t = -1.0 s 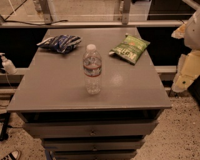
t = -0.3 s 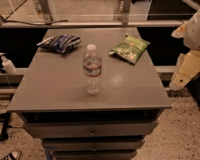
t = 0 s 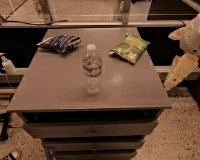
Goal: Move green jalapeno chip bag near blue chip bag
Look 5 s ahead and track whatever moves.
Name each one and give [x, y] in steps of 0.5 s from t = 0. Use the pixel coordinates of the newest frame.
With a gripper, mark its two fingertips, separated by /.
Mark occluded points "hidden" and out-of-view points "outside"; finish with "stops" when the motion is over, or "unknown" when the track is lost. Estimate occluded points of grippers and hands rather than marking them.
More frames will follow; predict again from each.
green jalapeno chip bag: [130, 49] [130, 49] [130, 49] [129, 48] [130, 46] [130, 44] [128, 42] [119, 39] [107, 33] [96, 37] [84, 40]
robot gripper: [167, 86]/[169, 37] [154, 73]/[161, 32] [144, 67]/[152, 34] [136, 63]/[143, 38] [134, 58]/[138, 42] [135, 52]/[136, 45] [132, 49]/[132, 45] [124, 44]/[124, 41] [114, 38]/[114, 35] [102, 42]/[102, 38] [91, 45]/[91, 41]

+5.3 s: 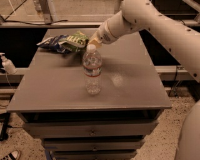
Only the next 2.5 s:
green jalapeno chip bag: [76, 42] [74, 45] [77, 48] [80, 49] stops
robot gripper: [83, 47]/[83, 43] [83, 51]/[84, 41] [84, 56]/[88, 34] [89, 59]/[95, 28] [98, 57]/[106, 25] [105, 56]/[112, 22]

